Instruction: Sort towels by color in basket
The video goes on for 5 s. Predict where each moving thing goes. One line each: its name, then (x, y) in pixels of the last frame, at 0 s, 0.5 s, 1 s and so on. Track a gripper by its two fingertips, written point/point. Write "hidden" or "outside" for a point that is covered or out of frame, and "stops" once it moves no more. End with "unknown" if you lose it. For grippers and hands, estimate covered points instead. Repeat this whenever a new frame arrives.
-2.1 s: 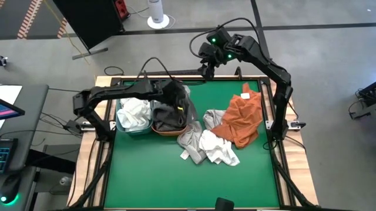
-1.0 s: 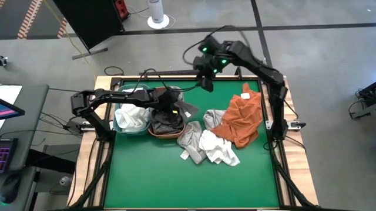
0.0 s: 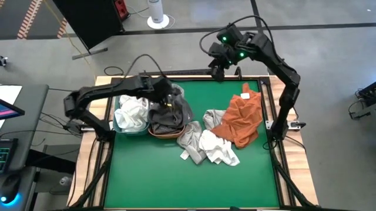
robot's left gripper: (163, 96)/(167, 105) (153, 78)/(159, 87) (149, 78)/(155, 86) (149, 78)/(155, 86) (147, 81)/(154, 88) (147, 81)/(154, 88) (149, 79)/(155, 87) (149, 79)/(155, 87) (152, 77)/(158, 85) (168, 88)/(173, 97) (170, 85)/(175, 94)
robot's right gripper: (206, 74)/(209, 67) (197, 92)/(199, 86) (191, 106)/(192, 99) (187, 107)/(188, 102) (186, 110)/(186, 108) (181, 108)/(181, 107) (167, 98)/(167, 98) (176, 109)/(176, 109) (176, 110)/(177, 108) (171, 110)/(172, 105) (166, 114)/(166, 106)

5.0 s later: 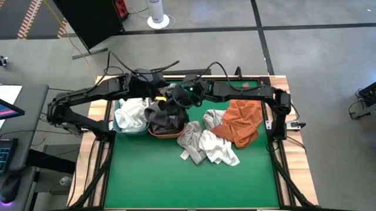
robot's left gripper: (170, 85)/(175, 94) (163, 89)/(168, 98) (163, 101)/(167, 109) (171, 107)/(174, 116) (169, 106)/(174, 114) (171, 103)/(173, 105) (165, 100)/(165, 100) (175, 107)/(175, 107) (175, 107)/(178, 109) (173, 99)/(179, 105) (168, 95)/(174, 101)
robot's right gripper: (166, 114)/(166, 106) (167, 110)/(168, 102) (168, 110)/(169, 102) (170, 111)/(171, 104) (168, 105)/(169, 98) (168, 107)/(169, 100) (181, 112)/(183, 105) (189, 110)/(190, 103) (195, 113)/(196, 106) (207, 116)/(209, 110) (212, 121)/(216, 116)

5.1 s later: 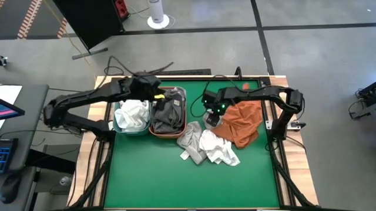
light gray towel: (214, 120) (207, 108) (201, 96) (194, 83) (197, 86) (190, 77) (162, 74) (130, 92) (134, 107) stops
robot's left gripper: (166, 93)/(172, 99) (158, 85)/(164, 92) (159, 87)/(164, 94) (167, 84)/(173, 91) (189, 80)/(194, 87) (188, 70)/(189, 72) (157, 68)/(158, 68) (126, 81)/(127, 82) (125, 98)/(126, 98) (135, 106)/(135, 106) (140, 109)/(142, 109)
robot's right gripper: (212, 120)/(216, 114) (212, 120)/(212, 120) (205, 102)/(205, 102) (198, 73)/(199, 73) (191, 78)/(192, 77) (192, 84)/(192, 83) (194, 85)/(196, 79) (196, 81)/(198, 76) (195, 83)/(197, 78) (195, 85)/(197, 80) (197, 91)/(199, 86)

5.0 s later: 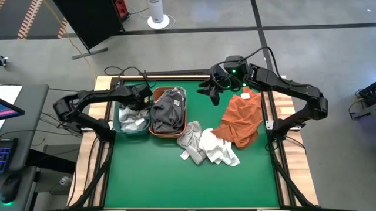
light gray towel: (190, 136) (190, 136) (190, 136) (190, 137) (191, 139) (193, 140) (195, 138) (192, 117) (191, 99) (182, 93) (143, 90)
robot's left gripper: (140, 109)/(142, 109) (142, 102)/(150, 103) (142, 92)/(151, 96) (145, 89)/(152, 95) (144, 98)/(148, 106) (144, 100)/(148, 109) (141, 96)/(146, 105) (165, 91)/(170, 102) (190, 88)/(196, 98) (188, 85)/(188, 86) (135, 81)/(136, 81)
robot's right gripper: (197, 91)/(199, 86) (204, 103)/(204, 97) (206, 124)/(207, 118) (193, 145)/(195, 138) (190, 145)/(194, 139) (187, 144)/(189, 138) (192, 135)/(192, 135) (189, 102)/(189, 102) (187, 93)/(187, 93) (188, 95)/(189, 90) (190, 91)/(193, 83)

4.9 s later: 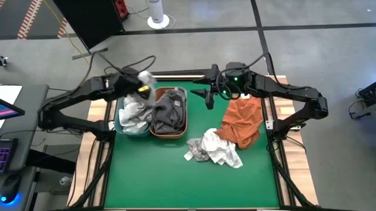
light gray towel: (144, 87) (139, 102) (138, 104) (137, 106) stops
white towel: (221, 149) (221, 149) (221, 149) (221, 149) (221, 149) (221, 149) (221, 149) (222, 151) (224, 152) (214, 152) (192, 118)
robot's left gripper: (144, 81)/(145, 81) (137, 97)/(138, 97) (137, 107)/(139, 108) (135, 98)/(143, 100) (147, 89)/(154, 95) (136, 95)/(144, 100) (134, 98)/(142, 103) (130, 87)/(139, 91) (135, 83)/(140, 86) (136, 90)/(141, 94) (148, 91)/(149, 98)
robot's right gripper: (190, 91)/(193, 83) (190, 94)/(193, 86) (194, 107)/(196, 99) (195, 108)/(197, 100) (194, 107)/(196, 99) (195, 111)/(196, 103) (202, 113)/(204, 105) (208, 124)/(210, 118) (212, 148)/(213, 141) (211, 145)/(211, 145) (202, 114)/(202, 113)

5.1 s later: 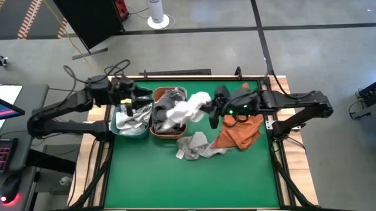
white towel: (187, 110) (186, 107) (184, 105) (165, 100) (146, 96) (137, 101) (133, 108) (132, 111) (133, 110) stops
robot's left gripper: (153, 93)/(153, 100) (175, 96)/(173, 105) (185, 94)/(185, 103) (182, 86)/(183, 86) (149, 89)/(150, 89) (127, 101)/(127, 101) (137, 102)/(137, 102) (135, 106)/(135, 106) (136, 104)/(139, 105) (133, 102)/(140, 105) (131, 93)/(138, 96)
robot's right gripper: (198, 107)/(198, 106) (182, 98)/(183, 98) (177, 96)/(177, 95) (178, 95)/(179, 93) (181, 100)/(183, 94) (181, 100)/(183, 95) (181, 100)/(183, 95) (182, 102)/(185, 96) (195, 115)/(197, 109) (197, 117)/(199, 110) (196, 121)/(199, 115)

